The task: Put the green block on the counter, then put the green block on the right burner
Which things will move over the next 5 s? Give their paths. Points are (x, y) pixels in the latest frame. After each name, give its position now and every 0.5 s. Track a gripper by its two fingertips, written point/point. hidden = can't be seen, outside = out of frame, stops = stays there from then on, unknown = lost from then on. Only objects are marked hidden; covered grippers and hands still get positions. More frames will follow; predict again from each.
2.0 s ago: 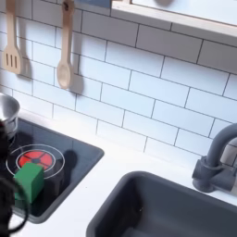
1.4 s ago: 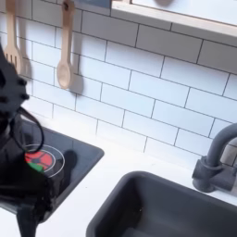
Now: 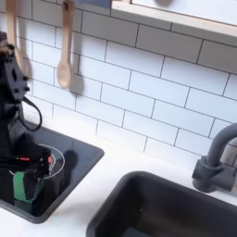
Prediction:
green block: (29, 183) (29, 183) (29, 183) (29, 183) (27, 183) (26, 182) (39, 172) (50, 161) (56, 159) stops
gripper: outside/(28, 189) outside/(36, 181) (7, 175)/(41, 178) (7, 176)/(41, 180) (10, 181)/(36, 184) (17, 183)/(34, 186) (33, 171)/(49, 172) (46, 160)/(61, 160) (46, 161)/(65, 162) (37, 166)/(67, 167) (38, 160)/(68, 161)

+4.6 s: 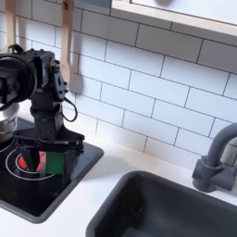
green block: (57, 158) (57, 158) (57, 158) (63, 156) (74, 152) (85, 147) (87, 159) (81, 173) (73, 184) (67, 199) (64, 212)
gripper: (37, 164)/(67, 166) (38, 159)/(68, 161) (45, 155)/(74, 156) (53, 156)/(72, 156) (59, 155)/(73, 155) (78, 144)/(94, 144) (89, 156)/(105, 156) (75, 170)/(92, 172) (68, 181)/(85, 183) (59, 193)/(76, 197) (57, 208)/(74, 213)

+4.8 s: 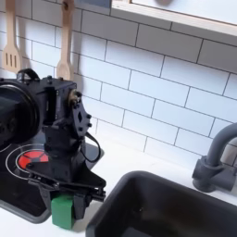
green block: (64, 210) (64, 215) (64, 216) (64, 216) (63, 208) (61, 188) (43, 169) (27, 163) (12, 158) (6, 156) (7, 153)
gripper: (59, 204)/(76, 209) (59, 212)/(75, 217) (49, 211)/(81, 219) (49, 209)/(80, 218) (56, 210)/(72, 215) (56, 181)/(73, 185) (37, 165)/(53, 168) (20, 160)/(35, 162) (4, 151)/(19, 153) outside/(19, 154) outside/(19, 162)

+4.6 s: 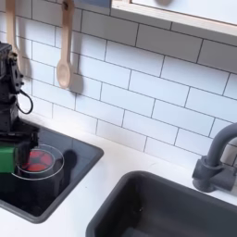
green block: (5, 157) (7, 152) (9, 148) (15, 144) (39, 138) (61, 144) (81, 156) (94, 163) (100, 165) (101, 165) (102, 164)
gripper: outside/(20, 156) outside/(19, 162) outside/(13, 162) (8, 144)/(24, 144) (28, 137)/(44, 137) (60, 151)/(76, 151) (74, 162)/(89, 163) (85, 166)/(99, 167) (91, 170)/(107, 171) (88, 171)/(116, 174) (87, 172)/(115, 175)

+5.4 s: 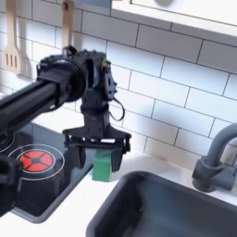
gripper: (85, 159)/(113, 161) (85, 145)/(116, 147) (84, 150)/(116, 152) (87, 161)/(120, 164) (79, 154)/(111, 159) (84, 158)/(115, 163) (91, 156)/(121, 160) (94, 156)/(123, 160) (93, 158)/(121, 162) (87, 164)/(116, 169) (84, 166)/(106, 170)

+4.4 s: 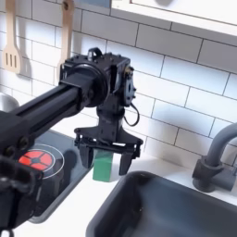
green block: (103, 164) (104, 162) (104, 159) (105, 156) (110, 164) (116, 174) (121, 184) (121, 198) (120, 212) (118, 223) (117, 230)
gripper: (89, 162)/(118, 167) (82, 165)/(108, 170) (88, 167)/(103, 169) (94, 163)/(109, 165) (110, 160)/(125, 161) (120, 176)/(136, 179) (116, 184)/(133, 189) (116, 197)/(132, 203) (107, 210)/(122, 217) (117, 223)/(132, 230) (119, 235)/outside

